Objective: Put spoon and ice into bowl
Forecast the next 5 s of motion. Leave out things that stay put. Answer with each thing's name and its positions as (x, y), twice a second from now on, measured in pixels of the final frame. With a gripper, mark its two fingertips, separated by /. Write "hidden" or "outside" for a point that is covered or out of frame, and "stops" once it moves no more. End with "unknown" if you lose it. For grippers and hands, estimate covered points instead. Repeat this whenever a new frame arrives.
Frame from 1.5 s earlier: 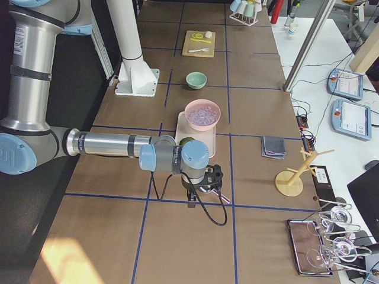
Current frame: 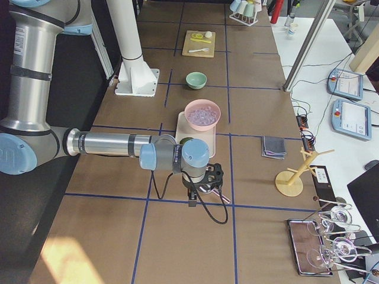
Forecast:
robot's left gripper: outside (213, 4)/(210, 9) (210, 17)/(209, 22) (205, 31)/(205, 37) (199, 41)/(199, 47) (196, 45)/(196, 52) (195, 47)/(195, 52) (195, 49)/(195, 52) (195, 50)/(195, 51) (196, 49)/(196, 51) (200, 51)/(199, 53)

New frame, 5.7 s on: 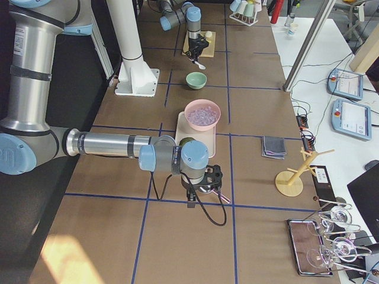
white spoon: (199, 64) (197, 69) (195, 73) (193, 76) (193, 76) (193, 76) (193, 76) (193, 76) (193, 76) hidden hidden
robot's left gripper: (196, 62)/(194, 63) (193, 70)/(190, 71) (196, 69)/(187, 72) (205, 60)/(195, 64) (217, 37)/(211, 43) (220, 13)/(217, 19) outside/(212, 3) outside stops
robot's right gripper: (190, 182)/(190, 203) (190, 182)/(190, 203) (190, 182)/(190, 203) (192, 180)/(193, 201) (194, 178)/(197, 199) (196, 175)/(198, 196) (197, 172)/(200, 192) (206, 152)/(209, 171) (211, 125)/(214, 141) (212, 108)/(212, 121) (206, 106)/(206, 118)

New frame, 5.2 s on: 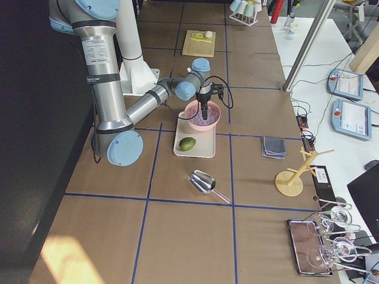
clear ice cube: (201, 116) (201, 116) (201, 116) (201, 113) (201, 98) (201, 83) (201, 78) (200, 79) (199, 81) (198, 82) (198, 83)
robot's right gripper: (204, 108)/(205, 119) (201, 111)/(202, 120) (201, 113)/(202, 119) (202, 112)/(202, 115) (204, 96)/(204, 99) (202, 80)/(202, 83) (203, 76)/(201, 78) (201, 79)/(199, 81) (200, 80)/(195, 84) (201, 71)/(195, 78) (214, 73)/(209, 81)

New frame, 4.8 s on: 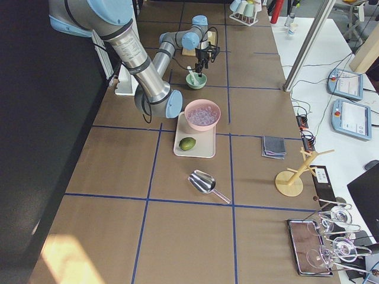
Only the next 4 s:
robot's right gripper: (206, 69)/(200, 77) (221, 81)/(219, 90) (221, 102)/(222, 113) (213, 127)/(216, 141) (196, 154)/(200, 172) (183, 170)/(185, 190) (181, 172)/(183, 191) (181, 174)/(182, 193) (180, 175)/(181, 194)

